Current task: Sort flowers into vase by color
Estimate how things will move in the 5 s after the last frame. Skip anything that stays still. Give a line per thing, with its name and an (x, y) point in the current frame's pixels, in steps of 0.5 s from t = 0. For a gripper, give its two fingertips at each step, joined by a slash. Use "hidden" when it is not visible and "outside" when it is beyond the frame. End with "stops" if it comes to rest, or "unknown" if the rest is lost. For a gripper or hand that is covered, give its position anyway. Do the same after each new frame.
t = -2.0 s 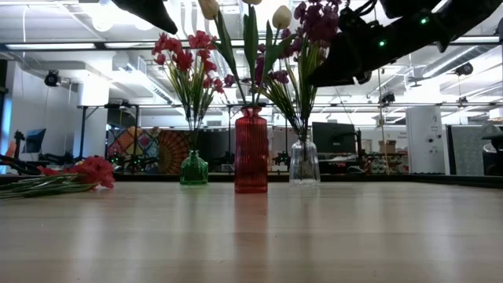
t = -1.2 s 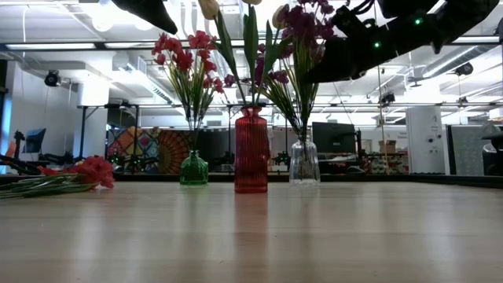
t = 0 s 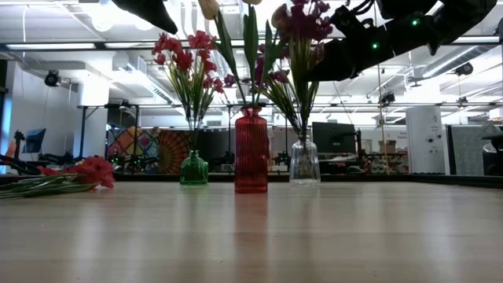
purple flower bunch: (304, 54) (305, 58) (307, 61) (308, 64) (307, 67) (307, 69) (308, 73) (309, 74) stops
robot's left gripper: (166, 27)/(175, 33) (166, 27)/(175, 33) (166, 27)/(175, 33) (166, 27)/(175, 33) (166, 27)/(175, 33) (166, 27)/(175, 33) (167, 28)/(175, 34) (154, 50)/(161, 51) (125, 67)/(133, 65) (96, 76)/(108, 75) (51, 99)/(69, 102)
robot's right gripper: (305, 77)/(307, 77) (305, 74)/(305, 74) (307, 80)/(308, 80) (309, 85)/(310, 85) (311, 90)/(312, 90) (313, 94)/(314, 94) (315, 97)/(316, 97) (316, 98)/(320, 96) (315, 91)/(320, 90) (329, 81)/(332, 81) (335, 73)/(338, 74)

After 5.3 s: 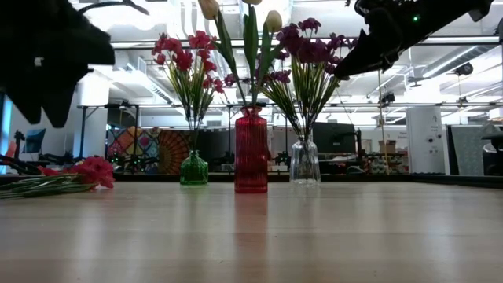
red flower bunch: (61, 178) (61, 178) (61, 178) (67, 177) (92, 150) (110, 72) hidden (106, 20) hidden hidden hidden
robot's left gripper: (35, 121)/(56, 125) (12, 179)/(43, 182) outside/(27, 196) (3, 196)/(8, 197) (38, 166)/(38, 166) (23, 39)/(23, 39) outside outside outside outside outside

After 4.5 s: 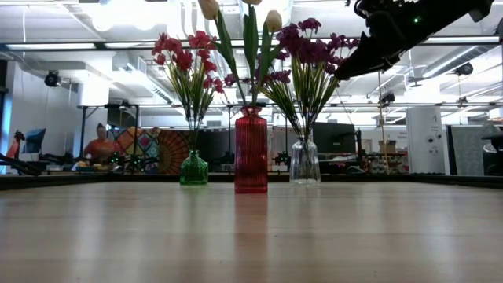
red flower bunch: hidden hidden (175, 5) hidden hidden hidden (179, 32) (175, 36) (171, 40) (166, 44) (161, 46)
robot's left gripper: outside outside outside outside outside (186, 13)/(186, 13) (183, 45)/(183, 45) (181, 57)/(181, 57) (177, 46)/(177, 46) (168, 50)/(168, 50) (169, 62)/(169, 62)
robot's right gripper: (337, 74)/(339, 75) (337, 74)/(339, 75) (337, 73)/(339, 75) (334, 78)/(336, 79) (332, 87)/(335, 88) (335, 90)/(337, 91) (334, 89)/(336, 90) (333, 88)/(336, 89) (332, 86)/(335, 88) stops

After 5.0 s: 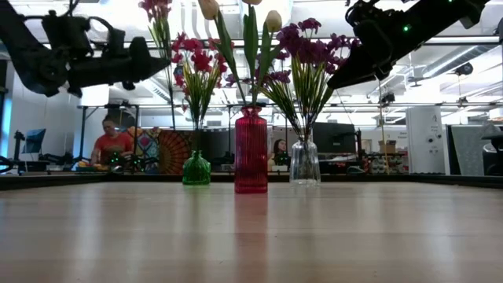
red flower bunch: (161, 46) (169, 55) (169, 54) (172, 52) (180, 55) (185, 60) (186, 62) stops
robot's left gripper: (169, 62)/(169, 62) (177, 74)/(177, 74) (177, 72)/(177, 72) (179, 67)/(179, 67) (191, 74)/(191, 74) (192, 77)/(192, 77) (193, 81)/(193, 81) stops
robot's right gripper: (330, 83)/(333, 85) (330, 83)/(333, 84) (330, 84)/(333, 85) (328, 79)/(331, 79) (325, 74)/(328, 75) stops

